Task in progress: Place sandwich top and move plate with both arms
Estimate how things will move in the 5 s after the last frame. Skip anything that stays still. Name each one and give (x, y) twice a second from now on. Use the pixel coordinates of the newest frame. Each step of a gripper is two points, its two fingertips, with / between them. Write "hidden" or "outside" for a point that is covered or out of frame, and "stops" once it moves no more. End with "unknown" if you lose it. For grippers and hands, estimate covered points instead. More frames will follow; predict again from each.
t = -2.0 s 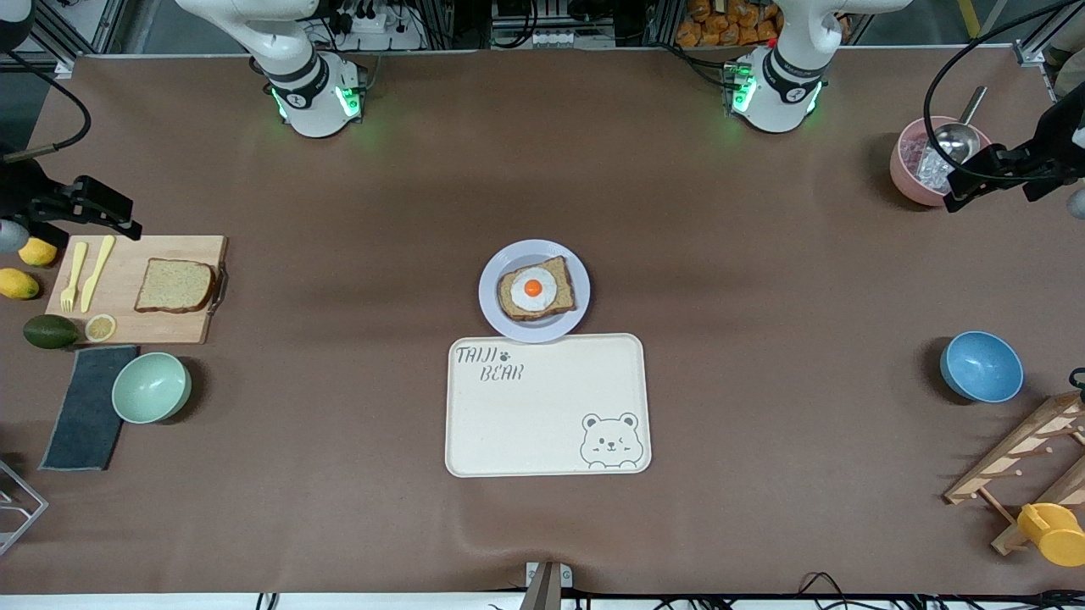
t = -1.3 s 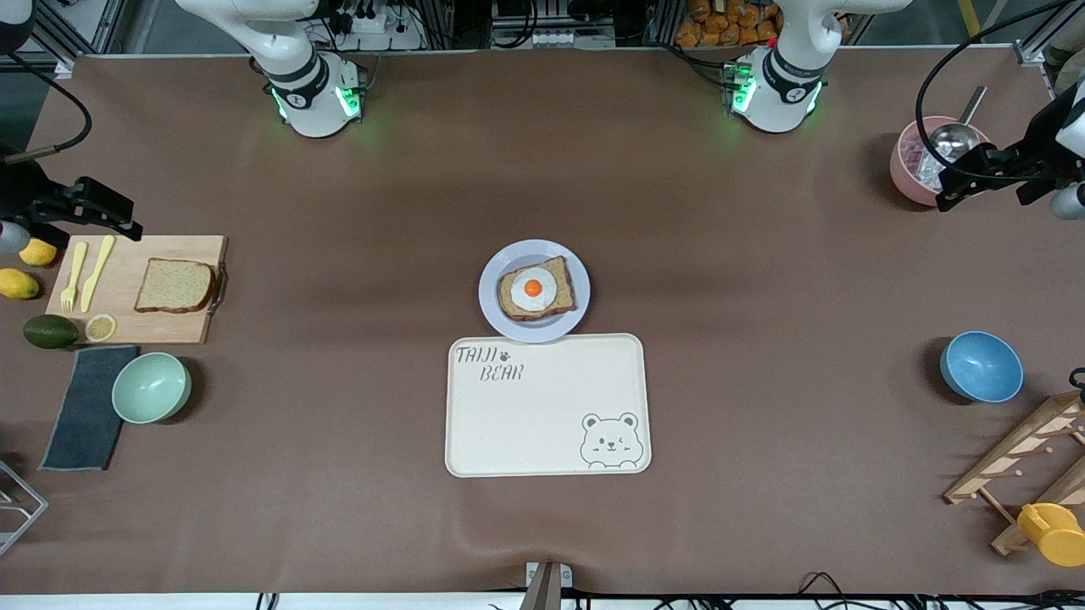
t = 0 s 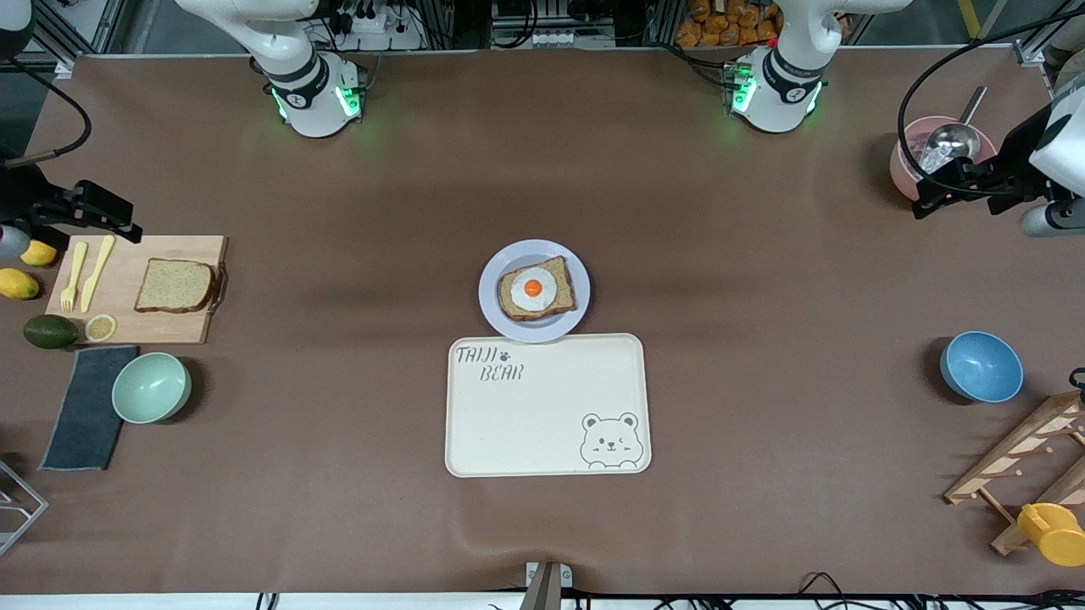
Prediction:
robot's left gripper: (918, 213)/(987, 208) (912, 214)/(981, 210) (906, 223)/(973, 218) (887, 244)/(952, 240) (863, 256)/(926, 254) (849, 267)/(910, 265) (863, 249)/(925, 248) (859, 240)/(922, 238) stops
robot's right gripper: (71, 244)/(137, 236) (75, 248)/(140, 240) (73, 248)/(139, 241) (75, 262)/(133, 260) (88, 277)/(135, 275) (106, 284)/(146, 285) (108, 292)/(142, 295) (103, 304)/(136, 305) (111, 301)/(136, 299) (116, 294)/(139, 293) (127, 290)/(147, 290)

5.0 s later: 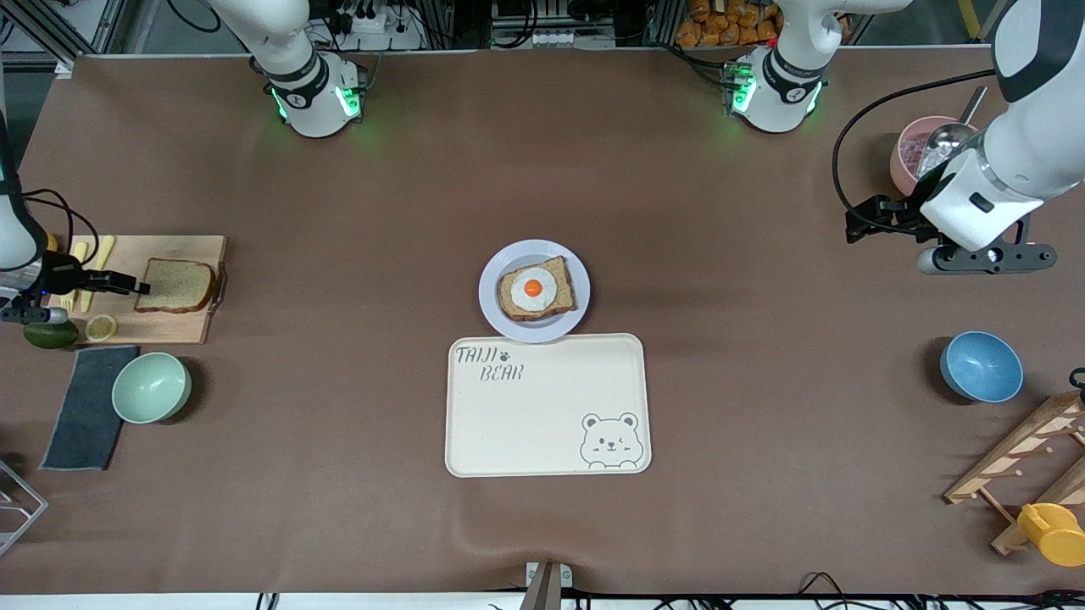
plain bread slice: (175, 285) (175, 285) (175, 285) (175, 285) (177, 287) (185, 290) (196, 292) (235, 308) (294, 315) (355, 312) (423, 313)
robot's right gripper: (128, 290)/(148, 289) (135, 287)/(151, 287) (145, 287)/(157, 286) (150, 287)/(152, 287) (151, 289)/(153, 289) (155, 289)/(157, 289) (166, 291)/(168, 291) (204, 312)/(206, 312) (262, 322)/(264, 321) (323, 316)/(325, 314) (394, 323)/(396, 322)

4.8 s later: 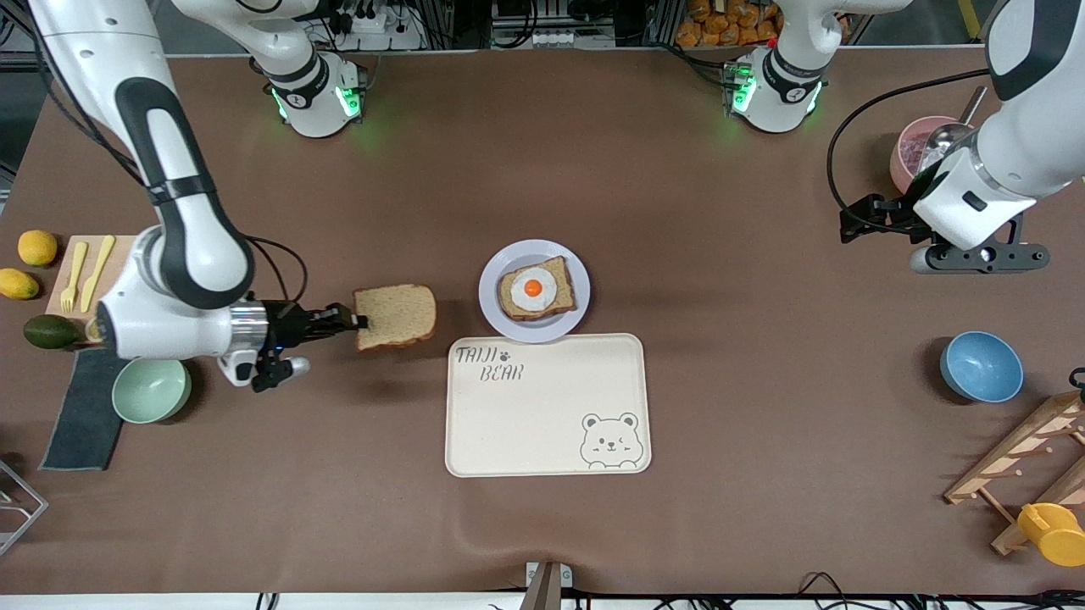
plain bread slice: (395, 315) (472, 309) (516, 293) (527, 291) (537, 290) stops
robot's left gripper: (845, 237)/(909, 237) (845, 237)/(909, 237) (847, 237)/(910, 237) (848, 238)/(911, 237) (848, 238)/(911, 237) (848, 238)/(911, 237) (850, 238)/(913, 237) (870, 247)/(922, 241) (827, 280)/(863, 274) (764, 300)/(784, 301) (703, 300)/(716, 301)
robot's right gripper: (365, 322)/(367, 321) (446, 310)/(447, 310) (487, 293)/(489, 292) (512, 286)/(514, 285) (508, 290)/(510, 289) (502, 290)/(518, 287) (490, 295)/(520, 289) (455, 312)/(487, 306) (407, 327)/(438, 323) (342, 344)/(376, 341) (223, 363)/(262, 357)

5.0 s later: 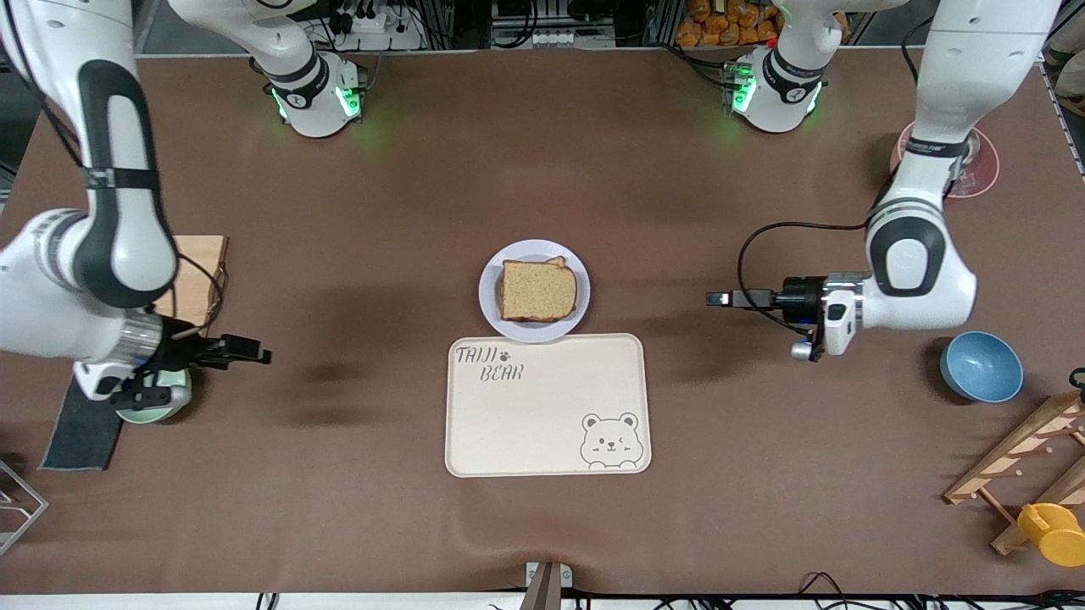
plain bread slice: (537, 290) (537, 290) (537, 290) (537, 290) (537, 290) (537, 290) (537, 290) (536, 291) (530, 297) (519, 303) (526, 323)
pale lavender plate: (534, 291) (534, 291) (534, 291) (534, 291) (534, 291) (534, 291) (534, 291) (533, 291) (528, 297) (518, 304) (523, 324)
toast with fried egg: (536, 290) (536, 290) (536, 290) (536, 290) (536, 290) (536, 290) (536, 290) (535, 291) (529, 296) (519, 302) (524, 320)
robot's left gripper: (706, 300)/(719, 301) (641, 301)/(651, 305) (611, 294)/(620, 303) (601, 291)/(608, 298) (594, 289)/(600, 295) (587, 292)/(592, 297) (578, 293)/(583, 297) (576, 295)/(576, 296) (573, 299)/(574, 299) (558, 302)/(559, 303) (561, 312)/(561, 313)
robot's right gripper: (229, 363)/(268, 357) (127, 352)/(175, 337) (92, 299)/(148, 288) (78, 271)/(140, 260) (79, 249)/(142, 239) (87, 268)/(149, 260) (65, 269)/(132, 262) stops

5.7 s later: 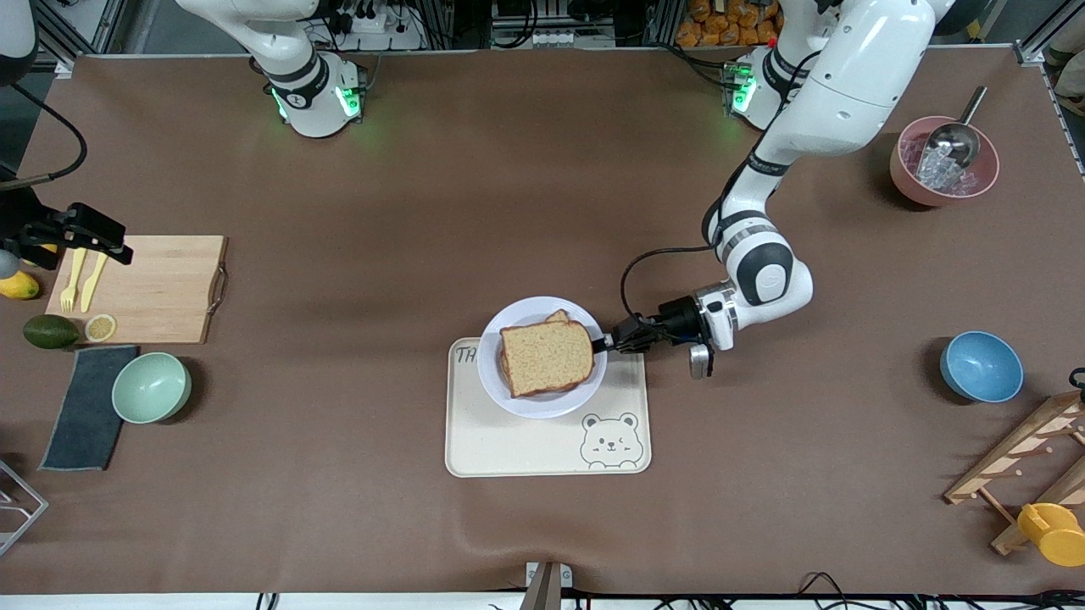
plain bread slice: (548, 358) (560, 380) (567, 388) (573, 394) stops
pale lavender plate: (541, 358) (555, 377) (562, 384) (569, 391) stops
toast with fried egg: (542, 354) (557, 373) (563, 382) (569, 389) stops
robot's left gripper: (592, 349)/(593, 350) (605, 368)/(605, 368) (624, 381)/(624, 381) (618, 383)/(618, 383) (616, 383)/(618, 387) (612, 374)/(618, 385) (621, 374)/(629, 384) (629, 373)/(639, 378) (637, 370)/(651, 373) (677, 363)/(699, 366) (734, 349)/(768, 355)

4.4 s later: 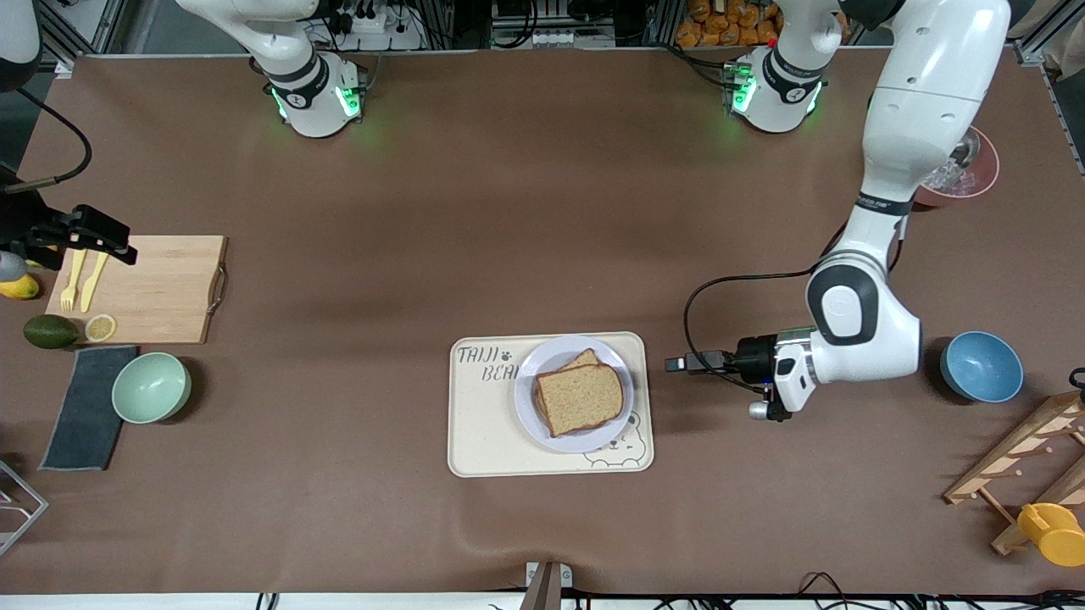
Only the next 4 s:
robot's left gripper: (667, 366)/(688, 368) (720, 352)/(751, 358) (763, 343)/(804, 349) (839, 322)/(897, 331) (902, 308)/(971, 313) (943, 279)/(1017, 278) (950, 240)/(1024, 236) stops

